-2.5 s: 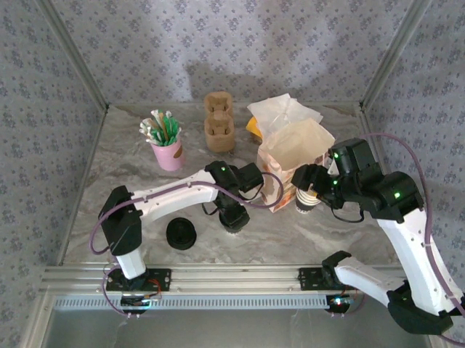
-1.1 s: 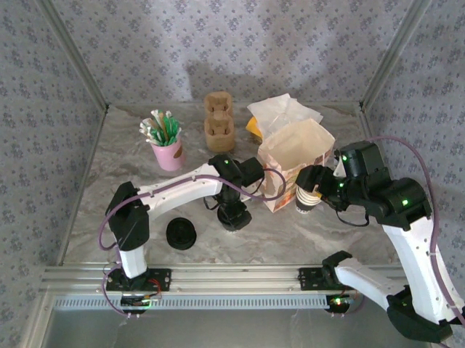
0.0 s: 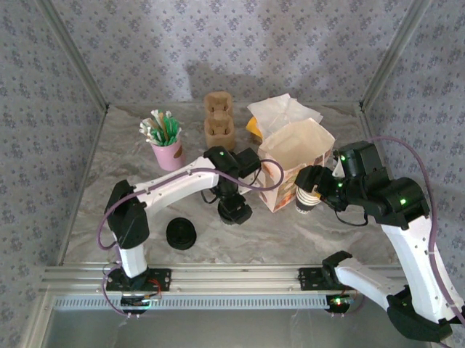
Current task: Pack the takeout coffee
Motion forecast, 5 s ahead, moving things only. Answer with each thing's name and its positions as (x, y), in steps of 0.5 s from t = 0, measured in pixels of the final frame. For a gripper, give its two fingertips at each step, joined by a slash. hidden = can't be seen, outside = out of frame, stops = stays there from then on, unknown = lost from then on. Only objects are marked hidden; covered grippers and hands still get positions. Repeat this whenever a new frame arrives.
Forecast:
robot's left gripper: (223, 198)/(239, 218) (210, 177)/(231, 194) (133, 160)/(163, 156) (135, 184)/(164, 177) (136, 183)/(164, 175) (137, 182)/(165, 175) (138, 181)/(166, 174) (138, 180)/(167, 174) (139, 179)/(168, 172) (137, 180)/(166, 173) (137, 182)/(165, 176)
robot's right gripper: (298, 181)/(316, 193) (280, 186)/(300, 191) (231, 206)/(253, 192) (224, 213)/(242, 194) (222, 210)/(239, 192) (223, 212)/(238, 196) (224, 213)/(238, 198) (225, 212)/(239, 199) (224, 212)/(239, 198) (224, 211)/(242, 196) (220, 200)/(240, 186)

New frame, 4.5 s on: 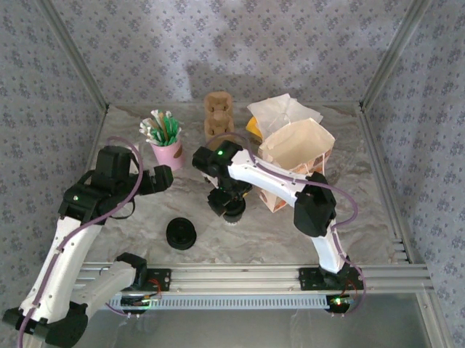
black lidded coffee cup: (232, 208) (232, 208) (232, 208) (232, 208) (232, 208) (232, 208) (232, 208) (232, 208) (232, 208) (232, 208) (232, 219)
robot's left gripper: (137, 180)/(166, 174) (137, 182)/(165, 176) (147, 178)/(174, 177) (173, 170)/(200, 179) (109, 184)/(143, 177) (117, 184)/(151, 182) (122, 182)/(156, 181) stops
robot's right gripper: (224, 211)/(242, 196) (220, 200)/(240, 186) (253, 155)/(279, 149) (278, 173)/(301, 171) (228, 204)/(251, 195) (222, 200)/(246, 192) (221, 202)/(242, 194) (221, 206)/(244, 196) (222, 207)/(243, 198) (224, 207)/(241, 199) (221, 220)/(237, 210)

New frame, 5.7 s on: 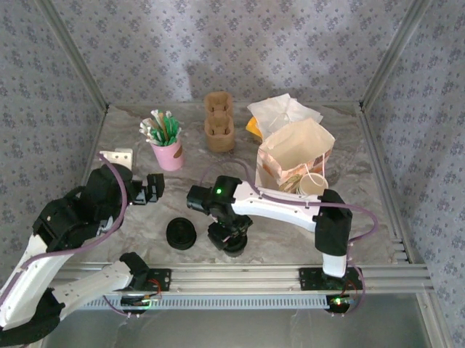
printed paper bag: (293, 163) (293, 163) (293, 163) (292, 164) (286, 164) (263, 163) (263, 167) (268, 174) (271, 181) stops
robot's left gripper: (122, 174)/(157, 175) (123, 174)/(157, 174) (131, 165)/(164, 169) (154, 174)/(185, 178) (156, 179)/(185, 185) (152, 173)/(182, 180) (150, 168)/(181, 173) (154, 166)/(185, 171) (156, 164)/(187, 168) (155, 163)/(186, 168) (163, 155)/(189, 154)
robot's right gripper: (225, 244)/(241, 230) (223, 244)/(245, 226) (212, 187)/(238, 177) (262, 143)/(287, 146) (251, 143)/(264, 144) (240, 160)/(242, 160) (241, 169)/(244, 168) (252, 173)/(255, 172) (256, 189)/(259, 187) (258, 196)/(267, 192) (256, 165)/(273, 163)

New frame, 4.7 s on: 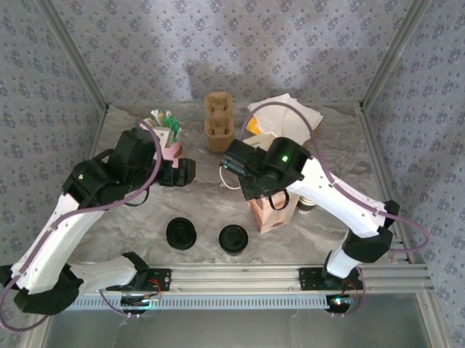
robot's left gripper: (158, 162)/(189, 165) (174, 145)/(197, 143) (196, 116)/(213, 112) (199, 112)/(215, 106) (204, 112)/(216, 106) (204, 109)/(214, 103) (206, 106)/(211, 103) (206, 105)/(212, 102) (208, 104)/(211, 102) stops
robot's right gripper: (251, 188)/(266, 183) (268, 146)/(283, 146) (271, 132)/(285, 135) (272, 136)/(285, 140) (271, 140)/(284, 144) stops

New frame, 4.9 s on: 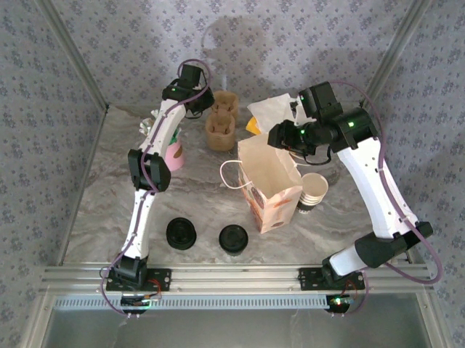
robot's left gripper: (209, 103)/(209, 103) (208, 96)/(208, 96) (209, 91)/(209, 91) (213, 96)/(213, 96) (209, 104)/(216, 98) (199, 105)/(214, 95) (190, 114)/(206, 107) (193, 122)/(207, 116) (198, 114)/(208, 109) (201, 117)/(207, 114) (203, 117)/(205, 116)
robot's right gripper: (271, 142)/(284, 146) (270, 143)/(283, 147) (269, 146)/(281, 150) (269, 146)/(281, 150) (268, 146)/(281, 150) (264, 148)/(277, 152) (263, 147)/(276, 151) (260, 148)/(273, 151) (255, 148)/(268, 150) stops

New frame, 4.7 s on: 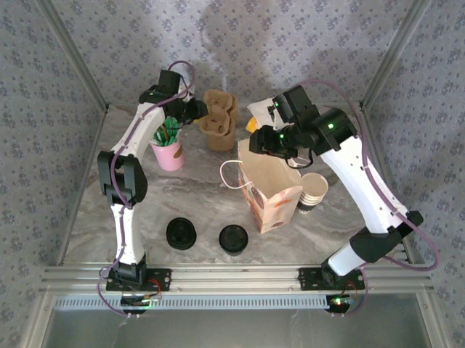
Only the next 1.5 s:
brown pulp cup carrier: (217, 112) (219, 105) (222, 98) (225, 91)
robot's left gripper: (201, 117)/(206, 115) (204, 117)/(205, 116) (203, 103)/(203, 103) (209, 90)/(209, 90)
robot's right gripper: (253, 147)/(266, 150) (252, 148)/(265, 151) (252, 137)/(265, 140) (258, 124)/(273, 115)

